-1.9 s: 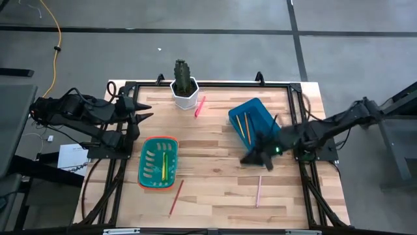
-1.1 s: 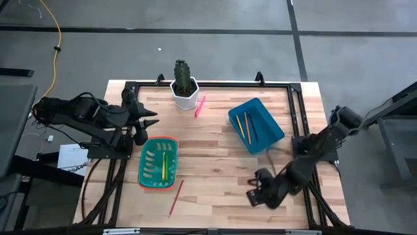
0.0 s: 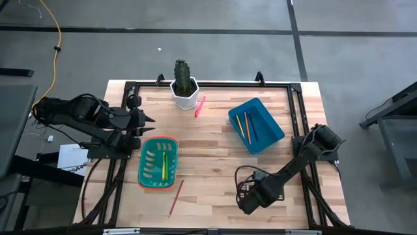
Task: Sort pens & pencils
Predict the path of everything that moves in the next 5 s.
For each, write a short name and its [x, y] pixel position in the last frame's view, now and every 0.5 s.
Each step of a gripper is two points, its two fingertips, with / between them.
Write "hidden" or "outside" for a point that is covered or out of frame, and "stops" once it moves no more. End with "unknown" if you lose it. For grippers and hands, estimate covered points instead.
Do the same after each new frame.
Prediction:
robot's right gripper: [256, 194]/[261, 195] [255, 188]/[260, 189] [256, 186]/[261, 187] [255, 186]/[260, 187] [257, 187]/[259, 187] [256, 187]/[257, 187] [255, 186]/[257, 187] [256, 187]/[259, 188] [259, 189]/[262, 189] [258, 188]/[261, 189] [256, 186]/[258, 186]

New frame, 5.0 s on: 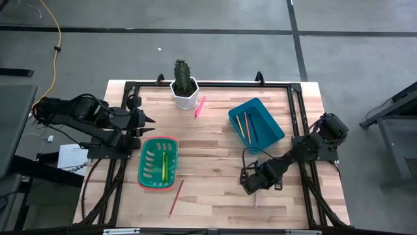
light pink pen: [257, 192] [257, 192] [257, 192] [257, 192] [251, 190] hidden hidden [194, 118] [192, 120] [189, 122] [188, 123]
robot's left gripper: [155, 123]/[155, 129] [155, 123]/[155, 129] [155, 123]/[155, 129] [155, 123]/[155, 129] [155, 123]/[155, 129] [156, 123]/[156, 129] [155, 119]/[154, 125] [152, 112]/[150, 119] [166, 115]/[164, 123] [179, 119]/[177, 126] [184, 123]/[182, 130]
robot's right gripper: [256, 186]/[258, 186] [255, 185]/[258, 186] [255, 185]/[257, 185] [256, 185]/[256, 185] [253, 184]/[254, 184] [240, 177]/[240, 177] [211, 149]/[211, 149] [197, 113]/[197, 113] [188, 112]/[188, 112] [188, 120]/[188, 119] [188, 122]/[188, 121]

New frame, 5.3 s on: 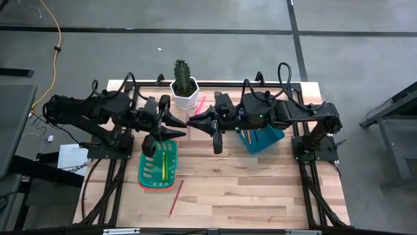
light pink pen: [188, 123] [188, 126] [185, 129] [184, 130] [184, 129] [194, 172] [203, 199] [204, 202] stops
robot's left gripper: [188, 127]/[186, 133] [189, 127]/[187, 133] [190, 127]/[188, 134] [190, 130]/[188, 136] [189, 132]/[189, 133] [186, 133]/[186, 133] [172, 122]/[172, 124] [163, 139]/[162, 141] [141, 139]/[140, 141] [138, 145]/[137, 147] [157, 168]/[156, 169]
robot's right gripper: [188, 122]/[188, 122] [188, 125]/[188, 124] [185, 129]/[185, 128] [184, 128]/[184, 127] [184, 127]/[184, 126] [191, 123]/[191, 114] [200, 121]/[201, 112] [194, 151]/[196, 145] [185, 172]/[189, 168] [180, 182]/[183, 178] [209, 141]/[212, 136]

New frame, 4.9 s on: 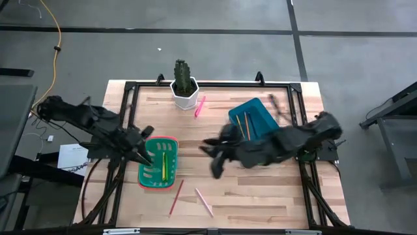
robot's left gripper: [152, 164]/[151, 165] [183, 187]/[181, 189] [195, 193]/[194, 194] [199, 193]/[198, 195] [199, 194]/[197, 196] [198, 196]/[197, 197] [196, 198]/[195, 199] [196, 198]/[195, 199] [197, 196]/[196, 197] [196, 195]/[195, 197] [193, 195]/[192, 196]
robot's right gripper: [198, 147]/[201, 142] [231, 143]/[235, 138] [251, 149]/[254, 144] [273, 135]/[275, 129] [273, 164]/[274, 157] outside [310, 234]/[301, 226] [352, 202]/[342, 193] [356, 196]/[346, 188] [268, 168]/[265, 163] [245, 154]/[244, 150]

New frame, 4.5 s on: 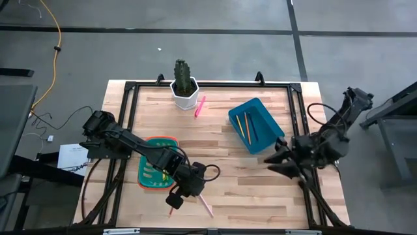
robot's right gripper: [268, 168]/[265, 163] [245, 154]/[244, 150] [241, 141]/[240, 138] [247, 137]/[246, 134] [253, 135]/[251, 131] [255, 132]/[254, 129] stops

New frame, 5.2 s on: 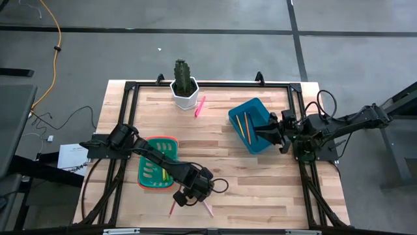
light pink pen: [204, 202] [205, 202] [204, 203] [199, 198] [198, 192] [199, 191] [199, 191] hidden hidden hidden hidden
robot's left gripper: [199, 191]/[196, 194] [197, 194]/[197, 194] [196, 194]/[196, 195] [193, 187]/[191, 189] [192, 181]/[190, 183] [198, 185]/[196, 186] [198, 186]/[196, 187] [205, 189]/[203, 191] [201, 195]/[199, 196] stops

